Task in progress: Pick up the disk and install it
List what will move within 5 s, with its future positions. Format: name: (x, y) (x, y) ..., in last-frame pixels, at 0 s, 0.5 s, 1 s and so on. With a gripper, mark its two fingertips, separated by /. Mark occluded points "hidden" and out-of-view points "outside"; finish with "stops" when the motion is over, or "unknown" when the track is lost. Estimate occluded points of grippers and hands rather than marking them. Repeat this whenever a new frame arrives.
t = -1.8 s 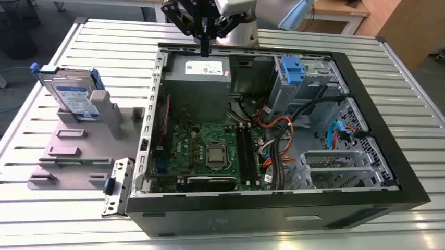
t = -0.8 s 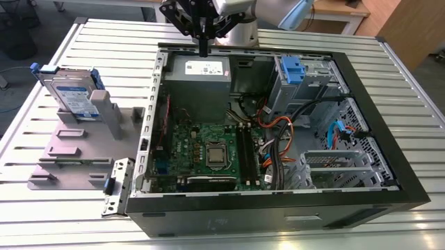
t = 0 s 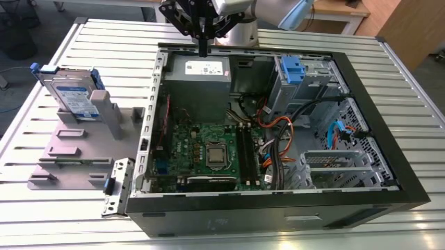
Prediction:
gripper: (206, 55)/(206, 55) (206, 55)/(205, 55) (204, 55)/(204, 55) (201, 55)/(201, 55) (198, 55)/(198, 55) (198, 55)/(198, 55) (196, 55)/(196, 54) (194, 54)/(193, 54) (191, 54)/(191, 54) stops

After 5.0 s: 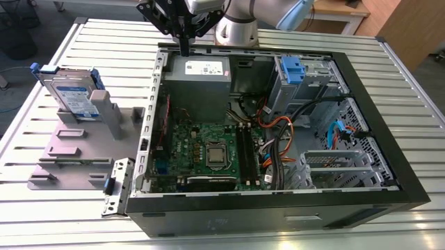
gripper: (189, 54)/(189, 54) (188, 54)/(188, 54) (185, 54)/(185, 54) (184, 54)/(184, 54) (184, 54)/(183, 54) (184, 54)/(183, 54) (182, 54)/(182, 54) (179, 54)/(178, 54) stops

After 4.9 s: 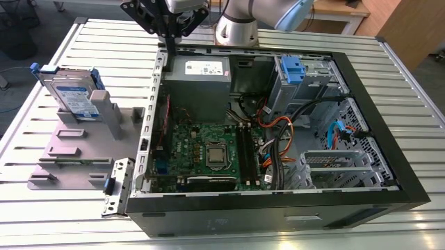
gripper: (176, 54)/(176, 54) (173, 54)/(173, 54) (170, 54)/(170, 54) (167, 54)/(167, 54) (165, 54)/(165, 54) (165, 54)/(165, 54) (164, 54)/(163, 54) (162, 54)/(161, 54) stops

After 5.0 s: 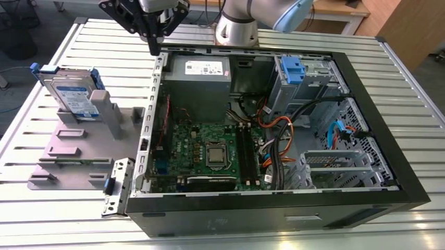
gripper: (160, 54)/(159, 54) (158, 54)/(157, 54) (154, 54)/(153, 54) (148, 54)/(148, 54) (143, 54)/(143, 54) (139, 54)/(139, 54) (134, 54)/(134, 54) (130, 54)/(130, 54) (127, 54)/(127, 54) (125, 54)/(125, 54) (122, 54)/(122, 54)

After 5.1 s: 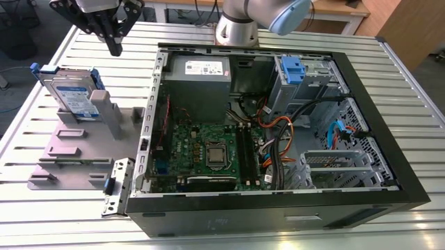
gripper: (122, 54)/(121, 54) (119, 54)/(118, 54) (116, 54)/(116, 54) (115, 54)/(114, 54) (112, 54)/(112, 54) (109, 54)/(108, 54) (106, 54)/(105, 54) (103, 54)/(102, 54) (100, 54)/(100, 54) (97, 53)/(97, 53) (94, 53)/(93, 53)

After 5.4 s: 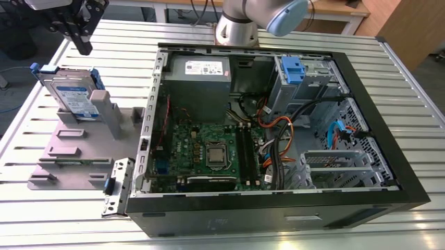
gripper: (91, 53)/(91, 53) (89, 53)/(89, 53) (87, 53)/(86, 53) (82, 53)/(81, 53) (79, 53)/(78, 53) (76, 54)/(75, 54) (69, 55)/(69, 55) (67, 58)/(66, 58) (67, 62)/(67, 62) (66, 65)/(66, 65) (65, 65)/(64, 65)

